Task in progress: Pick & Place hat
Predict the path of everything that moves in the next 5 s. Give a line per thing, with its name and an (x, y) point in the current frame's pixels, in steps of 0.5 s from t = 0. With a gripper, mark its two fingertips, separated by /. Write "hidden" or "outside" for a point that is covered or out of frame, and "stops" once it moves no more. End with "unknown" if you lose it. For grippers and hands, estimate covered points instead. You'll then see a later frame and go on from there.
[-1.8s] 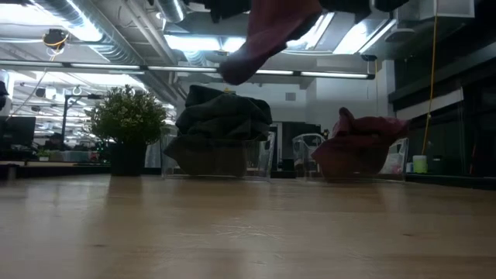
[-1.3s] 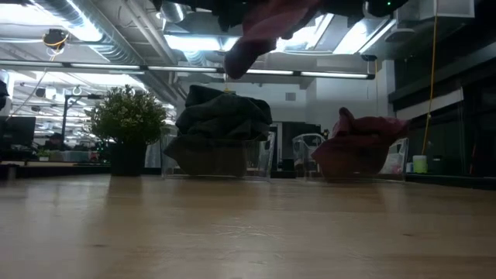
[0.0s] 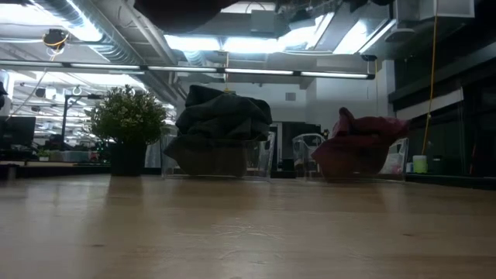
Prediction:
maroon cloth hat: (182, 8) (190, 8) (191, 8) (192, 8) (193, 8) (199, 10) (200, 9) (202, 9) (208, 12) (312, 31) (316, 67)
robot's right gripper: outside outside outside outside outside outside outside outside outside outside (317, 28)/(319, 29)

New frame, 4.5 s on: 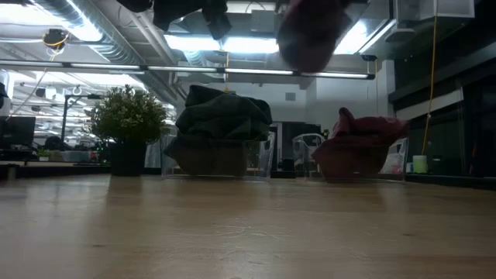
maroon cloth hat: (312, 31) (316, 67) (326, 74) (342, 83) (357, 91) (361, 94) (362, 103) (363, 112) (362, 115) (366, 119) (372, 121)
robot's right gripper: outside (317, 28)/(319, 29) (326, 38)/(327, 38) (348, 51)/(349, 51) (358, 51)/(359, 51) (345, 66)/(346, 65) (352, 83)/(353, 82) (349, 85)/(350, 84) (354, 98)/(354, 98) (364, 107)/(363, 107) (373, 120)/(372, 124)

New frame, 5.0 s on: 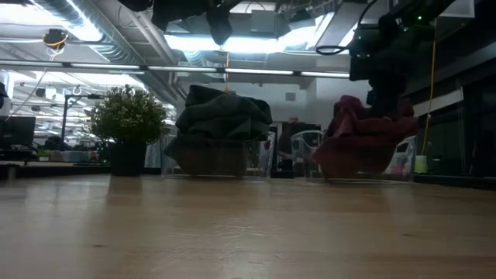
robot's left gripper: outside outside outside outside (223, 5)/outside (205, 5)/outside (184, 14)/outside (161, 47)/(163, 33) (152, 65)/(151, 54) (140, 74)/(136, 65) (141, 91)/(137, 83)
robot's right gripper: (373, 120)/(372, 124) (376, 83)/(373, 94) (374, 42)/(375, 57) (383, 22)/(377, 43) (389, 38)/(382, 57) (378, 66)/(376, 80) (380, 74)/(376, 82) (380, 84)/(376, 92) stops

